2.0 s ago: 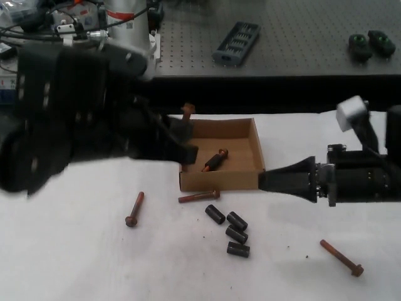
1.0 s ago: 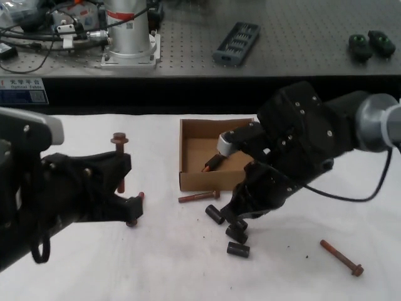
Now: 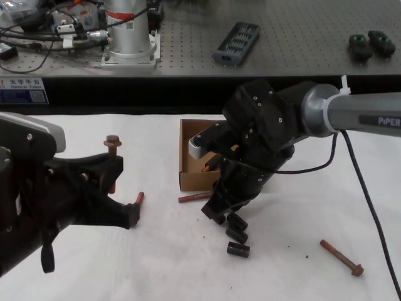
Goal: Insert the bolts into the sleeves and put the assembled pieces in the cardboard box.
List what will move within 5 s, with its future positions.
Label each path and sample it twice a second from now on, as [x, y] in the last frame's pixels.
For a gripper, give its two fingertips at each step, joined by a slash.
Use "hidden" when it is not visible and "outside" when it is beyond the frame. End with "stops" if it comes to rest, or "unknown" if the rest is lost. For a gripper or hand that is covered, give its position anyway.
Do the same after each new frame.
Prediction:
rusty bolt: [112, 163] [112, 157] [125, 154] [138, 150] [152, 147] [194, 135] [225, 151] [233, 157] [237, 166] [239, 172] [240, 168]
black sleeve: [215, 214] [215, 214] [225, 189] [235, 164] [245, 139] [252, 200] [252, 202] [248, 206] [246, 207] [246, 206] [246, 192]
black sleeve: [237, 221] [237, 221] [239, 223] [241, 225] stops
robot's left gripper: [106, 167]/[113, 169] [107, 159]/[114, 161] [107, 159]/[114, 161] [101, 159]/[107, 161] [144, 160]/[149, 160] [186, 139]/[190, 139] [228, 154]/[232, 154] [229, 159]/[233, 158] [233, 166]/[236, 166] [237, 176]/[241, 175] [238, 170]/[241, 170]
robot's right gripper: [215, 210]/[223, 203] [213, 220]/[220, 213] [222, 221]/[226, 215] [228, 194]/[233, 189] [249, 139]/[253, 135] [252, 206]/[256, 203] [253, 208]/[256, 205] [249, 212]/[252, 209] [247, 214]/[250, 210] [246, 211]/[248, 208] [246, 199]/[249, 196]

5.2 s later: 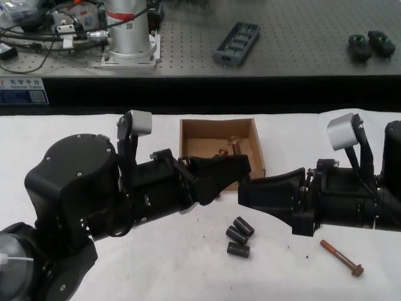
rusty bolt: [241, 167] [240, 163] [265, 175] [245, 133] [229, 123] [214, 167] hidden hidden hidden hidden hidden
black sleeve: [246, 186] [247, 181] [263, 167] [243, 126] [228, 118] [213, 166] hidden hidden hidden hidden hidden
robot's left gripper: [240, 170]/[243, 169] [237, 168]/[245, 168] [201, 157]/[218, 158] [145, 135]/[158, 134] [115, 128]/[125, 127] [118, 142]/[128, 139] [161, 173]/[174, 176] [155, 180]/[166, 195] [161, 192]/[169, 209] [180, 201]/[184, 219] [189, 201]/[191, 220]
robot's right gripper: [247, 191]/[250, 188] [247, 185]/[250, 183] [265, 169]/[268, 167] [245, 122]/[248, 121] [233, 115]/[237, 115] [215, 134]/[229, 134] [245, 140]/[256, 138] [274, 170]/[285, 166] [306, 171]/[318, 166] [317, 206]/[329, 201] [321, 211]/[333, 207]

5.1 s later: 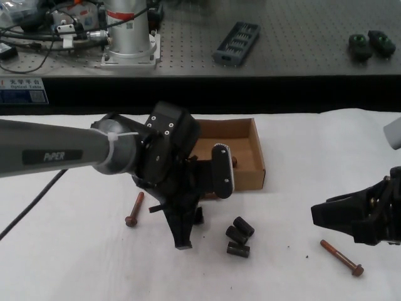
rusty bolt: [343, 258] [343, 258] [343, 258] [343, 258] [343, 258] [343, 258] [343, 258] [343, 258] [344, 255] [336, 248] [273, 261]
robot's left gripper: [195, 203]/[196, 222] [206, 207]/[207, 224] [215, 201]/[215, 220] [275, 238]/[273, 259] [243, 178]/[248, 193] [212, 176]/[217, 189] [210, 181]/[216, 194] [207, 180]/[213, 193] [198, 175]/[204, 188] [165, 130]/[173, 141] [157, 131]/[166, 142]
robot's right gripper: [321, 211]/[333, 207] [321, 220]/[333, 216] [341, 211]/[356, 206] [386, 201]/outside [354, 240]/[371, 239] [343, 237]/[359, 236] [342, 266]/[358, 263] [338, 256]/[353, 251] [346, 266]/[355, 262] [342, 257]/[344, 254] [273, 257]/[273, 253]

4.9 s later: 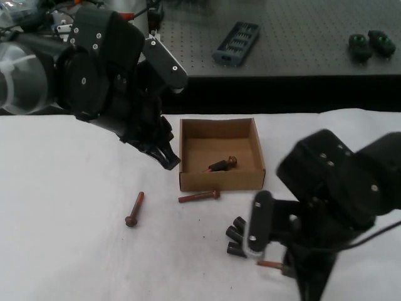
rusty bolt: [283, 267] [233, 238] [192, 262] [189, 267] [189, 267] [189, 267] [189, 267] [189, 267] [189, 266] [189, 265] [194, 254]
robot's left gripper: [158, 130]/[167, 141] [141, 129]/[151, 140] [111, 109]/[122, 118] [176, 161]/[181, 174] [207, 228]/[210, 247] [192, 249]/[195, 268] [192, 253]/[193, 272] [192, 261]/[193, 280] [191, 268]/[192, 286] [187, 268]/[187, 273] [197, 257]/[199, 261]
robot's right gripper: [290, 269]/[290, 265] [236, 245]/[236, 241] [200, 261]/[202, 245] [253, 222]/[261, 207] [320, 201]/[333, 192] [324, 218]/[337, 209] [323, 217]/[336, 209] [323, 217]/[336, 209] [323, 217]/[336, 209] [323, 217]/[336, 209] [320, 218]/[333, 210]

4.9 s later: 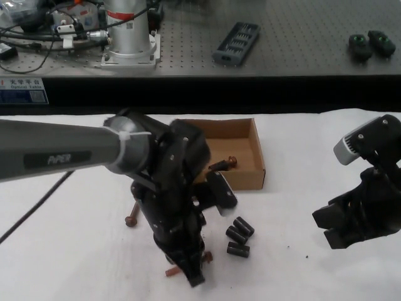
rusty bolt: [190, 265] [182, 212] [169, 182] [111, 146] [74, 134] [71, 134] [73, 134] [87, 123] [142, 143] [203, 172] [224, 178]
black sleeve: [238, 250] [238, 250] [238, 250] [238, 250] hidden [236, 251] [236, 252] [230, 251] [233, 227] [242, 233] [253, 229]
robot's left gripper: [192, 266]/[194, 271] [186, 209]/[190, 212] [169, 189]/[174, 191] [116, 146]/[121, 147] [68, 133]/[73, 134] [69, 134]/[74, 134] [72, 134]/[78, 134] [83, 135]/[88, 135] [123, 158]/[127, 157] [195, 174]/[199, 173] [226, 182]/[229, 180]
robot's right gripper: [323, 217]/[336, 209] [287, 250]/[297, 239] [259, 256]/[265, 242] [245, 244]/[249, 231] [237, 257]/[241, 243] [238, 264]/[241, 250] [241, 259]/[243, 253] [238, 257]/[240, 251] [236, 223]/[239, 218] [243, 250]/[246, 246] [263, 228]/[267, 225]

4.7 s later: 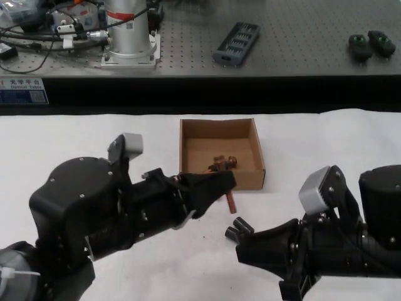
rusty bolt: [226, 184] [223, 175] [206, 169] [210, 166] [221, 171] [222, 172] [224, 172] [228, 168] [232, 173] [235, 157] [230, 123]
black sleeve: [247, 245] [258, 219] [242, 207] [232, 205] [228, 210] [229, 208] [231, 205] [231, 190] [233, 184] [235, 156] [229, 117]
robot's left gripper: [218, 182]/[222, 181] [223, 179]/[227, 178] [205, 171]/[208, 170] [211, 165]/[215, 165] [219, 171]/[222, 171] [221, 174]/[225, 174] [222, 174]/[225, 174] [225, 169]/[228, 169] [214, 167]/[226, 166] [176, 147]/[191, 148] [150, 144]/[162, 142]
robot's right gripper: [245, 250]/[248, 245] [261, 225]/[264, 222] [239, 216]/[242, 213] [229, 213]/[232, 210] [227, 218]/[230, 216] [228, 217]/[231, 214] [232, 209]/[234, 207] [231, 192]/[233, 190] [233, 190]/[234, 188] [232, 179]/[234, 177] [226, 120]/[229, 119]

